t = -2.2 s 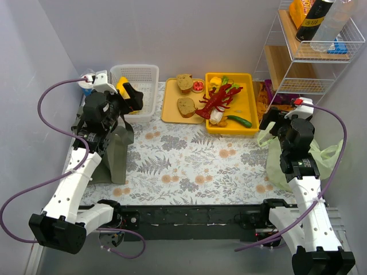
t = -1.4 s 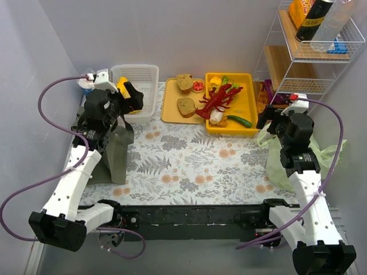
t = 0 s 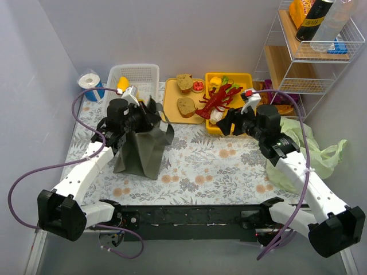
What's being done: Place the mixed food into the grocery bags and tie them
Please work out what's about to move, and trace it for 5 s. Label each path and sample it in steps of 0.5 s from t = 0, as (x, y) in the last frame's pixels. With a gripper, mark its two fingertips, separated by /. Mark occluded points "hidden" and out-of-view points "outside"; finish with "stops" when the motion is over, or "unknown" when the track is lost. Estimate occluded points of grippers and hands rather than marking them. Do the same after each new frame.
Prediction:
olive green tote bag: (142, 143) (166, 141) (166, 140) (166, 139) (166, 138) (166, 138) (166, 138) (166, 137) (168, 134) (175, 125) (182, 118)
robot's left gripper: (161, 118)/(161, 118) (181, 120)/(192, 117) (165, 107)/(183, 112) (137, 104)/(159, 108) (131, 109)/(152, 111) (136, 110)/(157, 112) (128, 109)/(150, 109) (127, 109)/(148, 108) (147, 117)/(150, 117) (138, 101)/(139, 101) (142, 102)/(143, 103)
robot's right gripper: (217, 122)/(229, 119) (200, 121)/(212, 118) (195, 119)/(206, 117) (178, 125)/(188, 124) (175, 121)/(185, 122) (174, 112)/(185, 114) (168, 115)/(179, 118) (173, 116)/(180, 118) (183, 120)/(184, 120) (212, 100)/(212, 100) (235, 106)/(235, 106)

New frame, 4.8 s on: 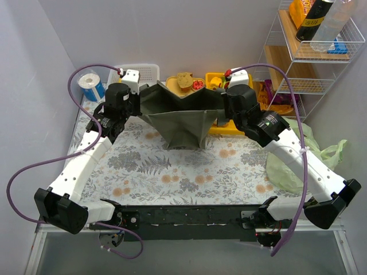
olive green tote bag: (182, 113) (182, 126) (178, 131) (174, 135) (174, 137) (173, 138) (173, 139) (174, 140) (176, 139) (181, 137) (180, 135)
robot's left gripper: (136, 101)/(137, 101) (154, 107)/(155, 107) (159, 114)/(160, 114) (159, 116)/(160, 116) (156, 118)/(157, 118) (155, 118)/(156, 119) (162, 120)/(163, 120) (164, 123)/(165, 124) (145, 111)/(147, 112) (142, 109)/(143, 109) (153, 110)/(154, 111)
robot's right gripper: (232, 103)/(232, 103) (218, 113)/(235, 107) (178, 102)/(184, 97) (163, 115)/(168, 113) (175, 118)/(184, 117) (184, 116)/(196, 117) (178, 123)/(188, 121) (169, 137)/(183, 132) (191, 142)/(208, 134) (205, 141)/(223, 133) (188, 128)/(205, 117)

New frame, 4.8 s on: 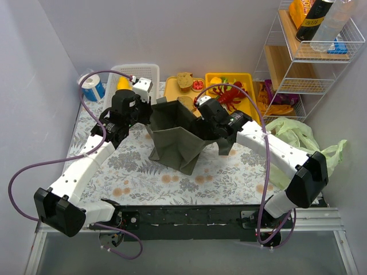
clear plastic water bottle: (334, 21) (334, 21) (334, 21) (334, 21) (334, 21) (334, 21) (335, 21) (335, 21) (336, 21) (338, 21) (343, 19)
robot's left gripper: (150, 109)/(152, 110) (154, 112)/(155, 113) (155, 114)/(156, 114) (156, 114)/(157, 115) (157, 115)/(158, 115) stops
robot's right gripper: (202, 139)/(219, 130) (201, 84)/(224, 74) (290, 28)/(320, 29) (323, 26)/(354, 27) (325, 28)/(352, 30) (326, 25)/(351, 27) (324, 22)/(346, 24) (327, 23)/(343, 24) (328, 23)/(345, 24) (332, 20)/(348, 21) (342, 10)/(362, 11)

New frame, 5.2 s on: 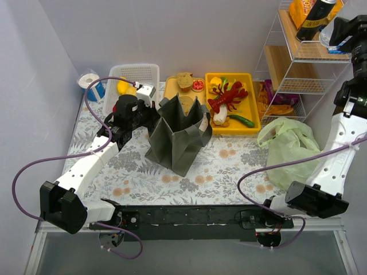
olive green tote bag: (178, 135) (178, 135) (178, 135) (178, 136) (179, 138) (180, 139) (181, 138) (181, 138) (181, 138) (183, 133) (183, 130)
clear plastic water bottle: (345, 18) (273, 40) (189, 93) (170, 110) (174, 120) (178, 129) (178, 130) (178, 131) (178, 131) (179, 131) (182, 134)
robot's left gripper: (159, 115)/(160, 116) (160, 116)/(161, 116) (160, 116)/(161, 116) (159, 116)/(160, 116) (157, 117)/(158, 117) (155, 116)/(156, 116) (154, 116)/(155, 117) (154, 116)/(155, 117) (154, 116)/(155, 117) (152, 115)/(153, 115) (145, 103)/(146, 104)
robot's right gripper: (339, 16)/(360, 16) (267, 44)/(282, 40) (171, 108)/(180, 99) (171, 113)/(180, 105) (171, 131)/(181, 125) (175, 139)/(189, 129) (181, 124)/(198, 114) (206, 141)/(222, 142) (206, 145)/(219, 150) (209, 140)/(209, 140) (219, 125)/(219, 125)

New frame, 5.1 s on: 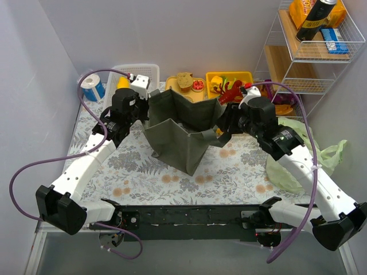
black and yellow can: (316, 19) (316, 19) (316, 19) (316, 19) (316, 19) (316, 19) (315, 20) (317, 14) (286, 18) (192, 71) (170, 110)
robot's left gripper: (147, 105)/(148, 106) (151, 110)/(152, 111) (151, 111)/(152, 111) (153, 111)/(155, 111) (154, 111)/(156, 112) stops
robot's right gripper: (216, 121)/(225, 121) (243, 36)/(269, 32) (292, 27)/(318, 26) (302, 22)/(327, 24) (307, 15)/(331, 18) (304, 15)/(324, 18) (305, 17)/(321, 19) (308, 10)/(325, 11) outside (178, 77)/(189, 67) (164, 112)/(174, 104)

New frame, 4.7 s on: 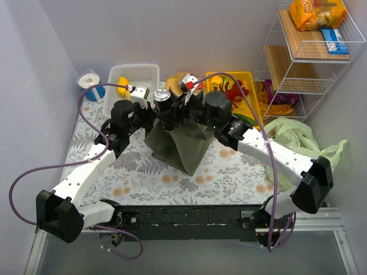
black and yellow can: (166, 110) (174, 111) hidden hidden hidden hidden hidden hidden hidden hidden hidden
purple snack packet: (281, 93) (281, 93) (281, 93) (281, 93) (281, 93) (281, 93) (281, 93) (281, 93) (281, 93) (271, 83) (258, 70)
robot's right gripper: (158, 113)/(167, 103) (170, 116)/(181, 108) (175, 138)/(184, 129) (179, 150)/(190, 140) (174, 137)/(185, 125) (200, 84)/(215, 76) (243, 86)/(255, 82) (260, 93)/(269, 88) (270, 95)/(275, 93) (269, 87)/(269, 87) (253, 67)/(253, 67)

